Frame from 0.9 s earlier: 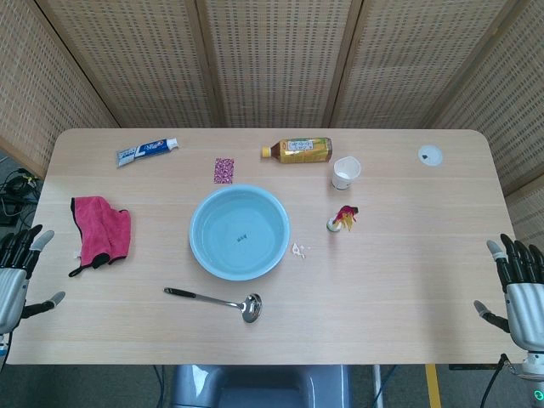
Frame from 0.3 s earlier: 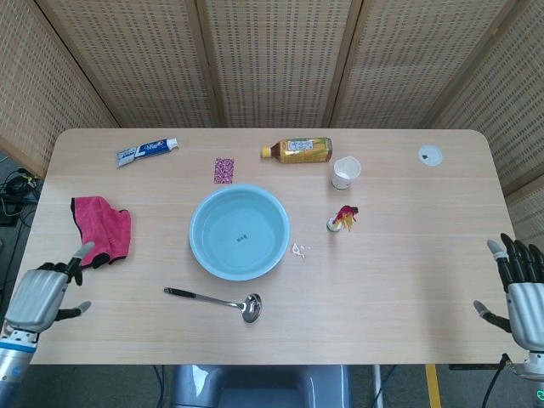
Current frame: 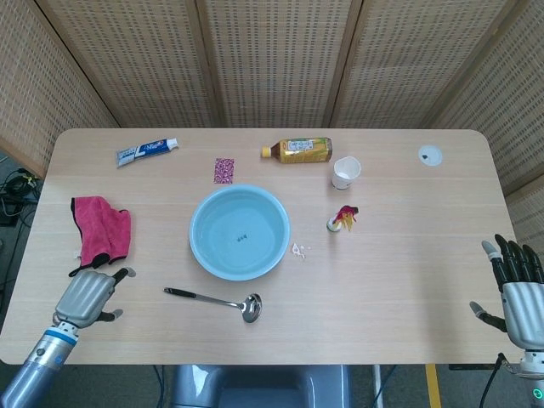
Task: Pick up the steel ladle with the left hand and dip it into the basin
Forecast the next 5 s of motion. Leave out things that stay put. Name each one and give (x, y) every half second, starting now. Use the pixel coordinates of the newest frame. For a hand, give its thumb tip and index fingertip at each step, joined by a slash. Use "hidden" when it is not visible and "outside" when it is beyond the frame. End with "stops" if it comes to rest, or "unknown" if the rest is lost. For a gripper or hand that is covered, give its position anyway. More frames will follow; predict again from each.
steel ladle with black handle: (218, 302) (218, 302) (218, 302) (218, 302) (218, 307) (216, 307) (216, 298) (222, 259) (222, 229) (225, 219) (230, 222)
left robot hand: (122, 312)/(134, 274) (175, 307)/(187, 284) (189, 304)/(200, 286) (192, 305)/(205, 287) (195, 303)/(207, 286) (190, 300)/(204, 280) (190, 293)/(204, 269) (196, 253)/(208, 229) (175, 204)/(205, 209) (172, 186)/(209, 204) (179, 191)/(215, 209)
right robot hand: (472, 303)/(484, 241) (473, 301)/(486, 240) (473, 300)/(487, 240) (474, 300)/(488, 239) (474, 299)/(489, 238) (473, 299)/(488, 238) (473, 300)/(487, 239) (473, 298)/(487, 236) (476, 294)/(491, 233) (480, 293)/(496, 232) (480, 292)/(498, 230)

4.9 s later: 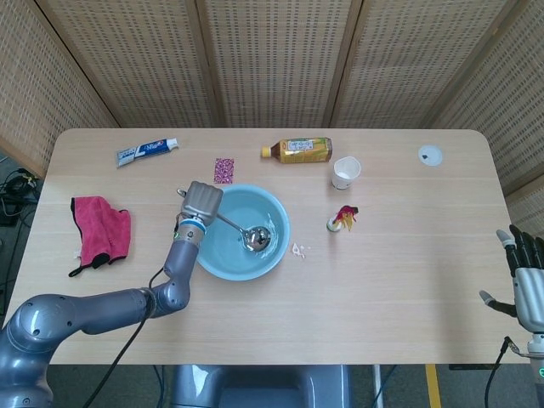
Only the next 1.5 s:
steel ladle with black handle: (229, 222) (234, 224) (236, 219) (230, 209)
left robot hand: (178, 190)/(214, 208) (183, 193)/(220, 211) (184, 183)/(222, 206) (176, 169)/(216, 193)

